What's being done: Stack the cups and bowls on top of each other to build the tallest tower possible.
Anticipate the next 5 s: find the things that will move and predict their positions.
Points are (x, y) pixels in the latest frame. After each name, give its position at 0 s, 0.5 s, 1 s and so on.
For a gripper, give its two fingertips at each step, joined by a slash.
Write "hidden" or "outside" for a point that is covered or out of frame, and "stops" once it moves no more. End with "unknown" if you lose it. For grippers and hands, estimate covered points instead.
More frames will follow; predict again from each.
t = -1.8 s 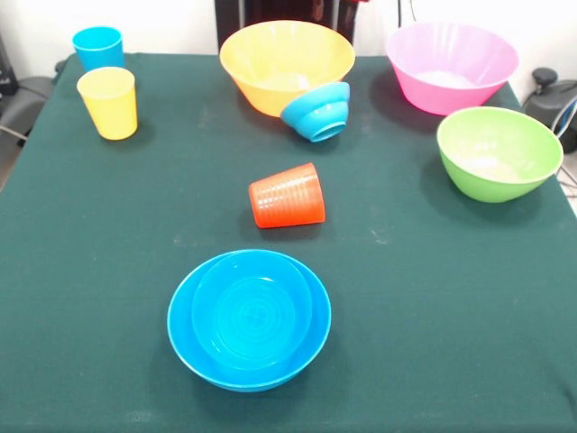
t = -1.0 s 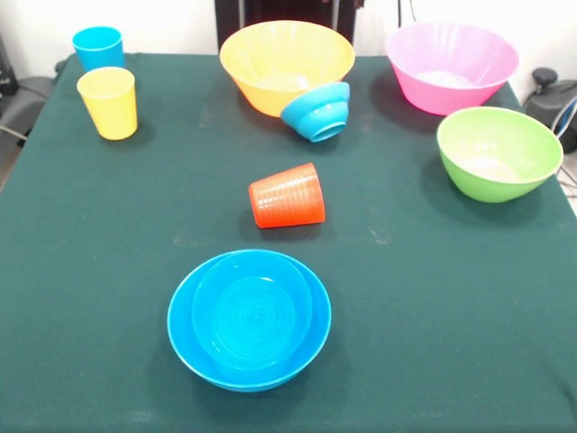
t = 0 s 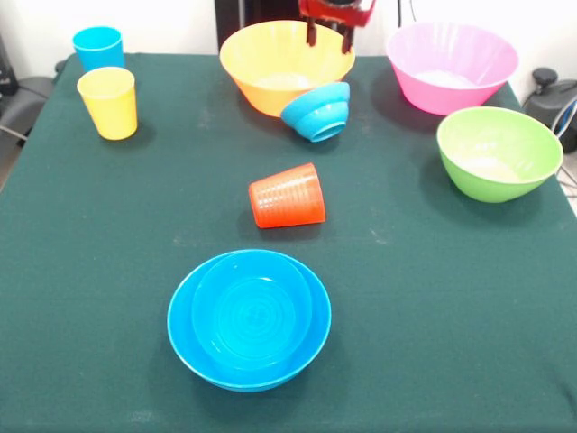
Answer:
large pink bowl: (452, 68) (452, 68) (452, 68) (452, 68) (452, 68) (452, 68) (452, 68) (452, 68) (452, 68) (449, 65) (440, 63)
large yellow-orange bowl: (287, 67) (290, 67) (294, 67) stops
gripper: (343, 54)/(318, 48) (326, 87)/(302, 81) (327, 91)/(304, 85) (338, 87)/(313, 82) (336, 84)/(311, 78) (345, 62)/(320, 57) (356, 52)/(330, 48) (383, 50)/(357, 47) (395, 54)/(370, 50) (390, 56)/(365, 51) (382, 58)/(357, 53)

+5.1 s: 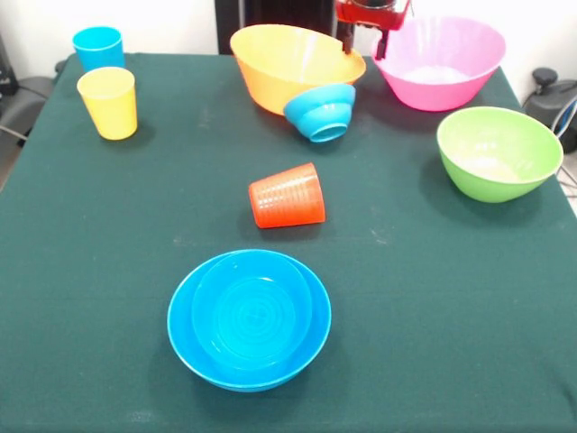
large pink bowl: (438, 62) (428, 64) stops
large yellow-orange bowl: (297, 69) (287, 72) (285, 73) (285, 73) (285, 73) (285, 73) (283, 73) stops
gripper: (378, 58)/(353, 54) (364, 51)/(339, 45) (360, 44)/(334, 38) (362, 47)/(336, 42) (374, 47)/(348, 43) (388, 46)/(362, 42) (385, 58)/(360, 55) (382, 63)/(357, 59) (389, 60)/(363, 57) (389, 60)/(364, 57) (383, 61)/(358, 57)

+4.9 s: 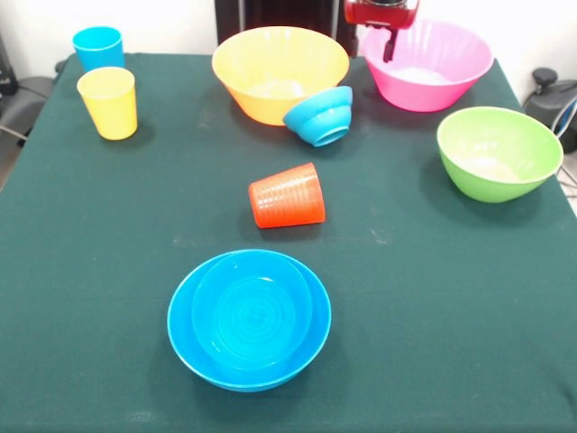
large pink bowl: (427, 64) (427, 64) (427, 64) (427, 64) (427, 64) (427, 64) (412, 55) stops
gripper: (386, 61)/(360, 57) (376, 61)/(351, 57) (375, 57)/(349, 53) (376, 53)/(350, 49) (386, 52)/(359, 48) (381, 62)/(356, 58) (371, 72)/(347, 69) (369, 72)/(346, 70) (369, 72)/(346, 70) (368, 71)/(348, 68) (358, 55)/(355, 55)

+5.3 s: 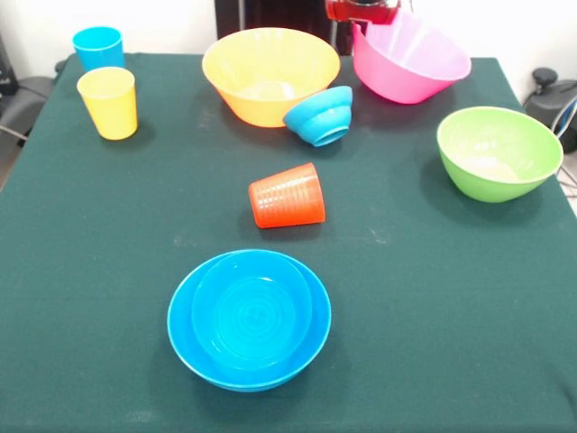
large pink bowl: (408, 56) (405, 56) (403, 51) (400, 35) (395, 33) (385, 71) (374, 127) (376, 154) (372, 173) (377, 173) (385, 169)
ribbed orange cup: (288, 198) (288, 198) (288, 198) (288, 198) (288, 198) (288, 198) (288, 199) (287, 209) (272, 215) (267, 213) (266, 210)
gripper: (356, 52)/(356, 52) (355, 46)/(355, 46) (359, 24)/(359, 24) (352, 4)/(352, 4) outside (328, 45)/(328, 45) (317, 110)/(317, 110) (310, 152)/(310, 152) (311, 153)/(311, 153) (311, 158)/(311, 158) (319, 146)/(319, 146)

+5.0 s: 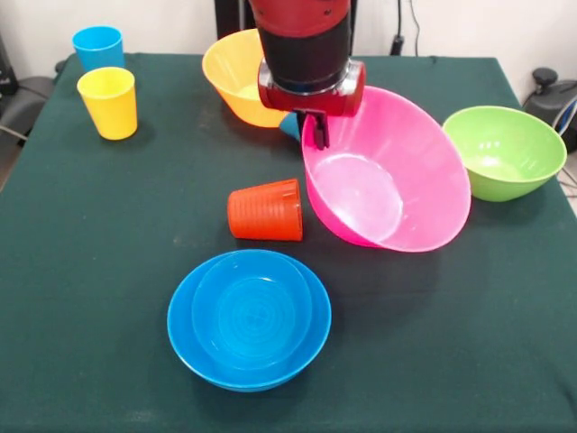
large pink bowl: (385, 169) (386, 130) (380, 117) (350, 158) (295, 248) (267, 289) (269, 298) (253, 302) (270, 305) stops
large blue bowl: (249, 320) (249, 320) (249, 320) (249, 320) (250, 321) (255, 327) (256, 336) (251, 343) (259, 342) (263, 343) (265, 343)
gripper: (319, 146)/(319, 146) (316, 100)/(316, 100) (309, 88)/(309, 88) (273, 127)/(273, 127) (218, 216)/(218, 216) (181, 270)/(181, 270) (176, 296)/(176, 296) (184, 308)/(165, 301) (190, 312)/(175, 306) (180, 304)/(180, 304) (192, 281)/(185, 278)

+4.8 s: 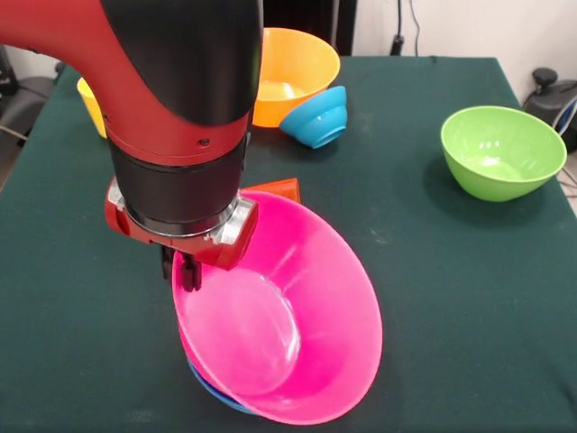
large pink bowl: (276, 307) (267, 305) (264, 305) (267, 305) (262, 304) stops
gripper: (187, 284)/(187, 284) (211, 283)/(168, 268) (210, 283)/(168, 267) (217, 265)/(175, 250) (229, 211)/(183, 195) (204, 167)/(153, 150) (199, 95)/(145, 77) (199, 62)/(143, 44) (277, 81)/(226, 74) (308, 81)/(261, 76) outside

